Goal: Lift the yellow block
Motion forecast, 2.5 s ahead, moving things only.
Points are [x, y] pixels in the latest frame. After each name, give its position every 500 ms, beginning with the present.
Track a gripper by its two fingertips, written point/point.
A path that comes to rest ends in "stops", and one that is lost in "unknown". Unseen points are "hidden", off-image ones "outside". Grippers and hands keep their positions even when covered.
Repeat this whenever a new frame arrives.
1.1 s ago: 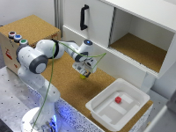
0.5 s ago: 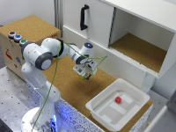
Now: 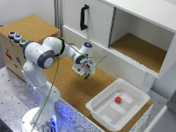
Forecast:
yellow block: [83, 76] [83, 76] [84, 74] [84, 68] [82, 60] [80, 57]
gripper: [88, 74]/[81, 69] [88, 75]/[81, 70] [86, 73]/[84, 71] [87, 65]/[85, 63] [84, 55]/[82, 54] [84, 55]/[82, 53]

